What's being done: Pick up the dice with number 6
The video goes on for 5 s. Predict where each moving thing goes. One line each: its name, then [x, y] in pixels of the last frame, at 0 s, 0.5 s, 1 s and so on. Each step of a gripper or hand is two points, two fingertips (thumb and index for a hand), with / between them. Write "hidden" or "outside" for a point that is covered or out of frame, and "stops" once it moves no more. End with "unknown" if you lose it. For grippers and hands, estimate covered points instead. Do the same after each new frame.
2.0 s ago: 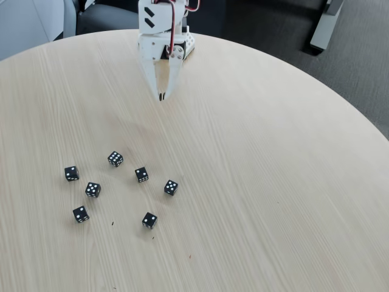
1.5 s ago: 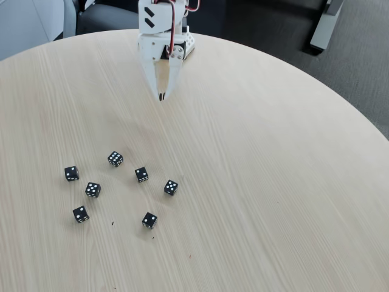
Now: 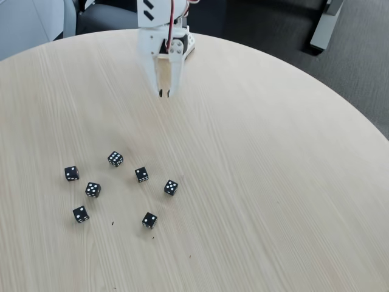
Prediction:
black die showing six: [115, 159] [115, 159] [115, 159] [115, 159] [115, 159] [119, 161] [124, 166] [126, 167] [126, 167] [126, 167] [129, 105]
black die showing two: [142, 175] [142, 175] [142, 175] [142, 175] [142, 175] [144, 174] [147, 172] stops
white robot gripper: [160, 97]/[169, 97] [141, 127]/[157, 136] [112, 133]/[129, 149] [89, 143]/[106, 161] [92, 154]/[107, 174] [106, 157]/[120, 178] [121, 160]/[135, 179] [126, 162]/[139, 179] [126, 161]/[134, 177] [125, 161]/[130, 175] [124, 103]/[136, 111]
human hand: outside [366, 281]/[346, 264] [367, 273]/[346, 257] [360, 268]/[338, 253] [354, 276]/[331, 259] [350, 284]/[327, 271] [343, 289]/[321, 282] [342, 290]/[323, 287] [345, 290]/[328, 287] [348, 289]/[334, 287] outside

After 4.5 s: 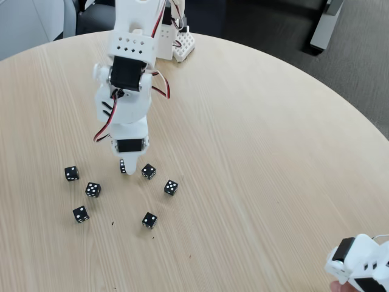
black die showing six: [126, 167] [129, 110] [132, 33] [167, 23] [170, 60] [169, 87] [169, 99] stops
white robot gripper: [125, 161]/[130, 175] [124, 107]/[135, 116] [123, 34]/[142, 36] [158, 25]/[176, 25] [163, 63]/[178, 63] [162, 89]/[176, 89] [162, 101]/[175, 101] stops

